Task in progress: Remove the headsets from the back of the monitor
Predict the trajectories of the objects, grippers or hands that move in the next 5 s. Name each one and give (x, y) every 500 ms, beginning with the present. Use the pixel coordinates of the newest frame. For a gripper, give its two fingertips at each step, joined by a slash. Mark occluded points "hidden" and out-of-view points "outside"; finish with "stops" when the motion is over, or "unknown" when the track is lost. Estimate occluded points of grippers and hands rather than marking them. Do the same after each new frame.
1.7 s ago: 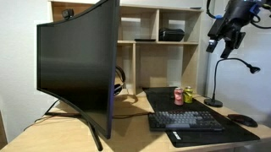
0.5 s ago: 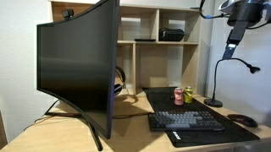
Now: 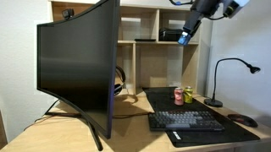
gripper: (184, 45)/(182, 44) (176, 44)/(172, 44) (157, 44)/(149, 44) (148, 45)/(140, 44) (141, 49)/(131, 49) (141, 54)/(132, 55) (136, 66)/(127, 67) (130, 66)/(121, 66) (128, 66)/(119, 66) (129, 66)/(120, 66) (126, 63)/(117, 62)

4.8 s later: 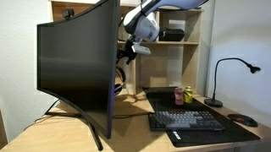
black headset: (113, 81) (113, 81) (113, 81) (113, 81) (113, 81) (113, 81) (113, 81) (114, 81) (114, 79) (116, 70) (118, 60)
gripper: (127, 64)/(117, 63) (126, 63)/(116, 62) (125, 63)/(115, 62) (131, 56)/(122, 56) (134, 38)/(124, 37) (128, 61)/(118, 62) (127, 69)/(117, 70) (124, 71)/(116, 73) (123, 72)/(119, 73) (121, 71)/(119, 72) (121, 58)/(119, 59)

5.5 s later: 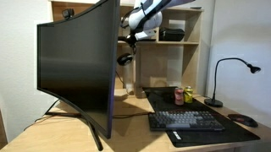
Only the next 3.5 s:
black headset: (122, 51) (133, 55) (139, 76) (139, 85) (143, 96) (142, 98) (142, 99) (141, 100)
gripper: (132, 46)/(130, 46) (145, 50)/(143, 51) (153, 71)/(151, 72) (153, 79)/(151, 80) (158, 91)/(156, 91) (154, 95)/(151, 95) (157, 93)/(150, 95) (156, 78)/(145, 81)

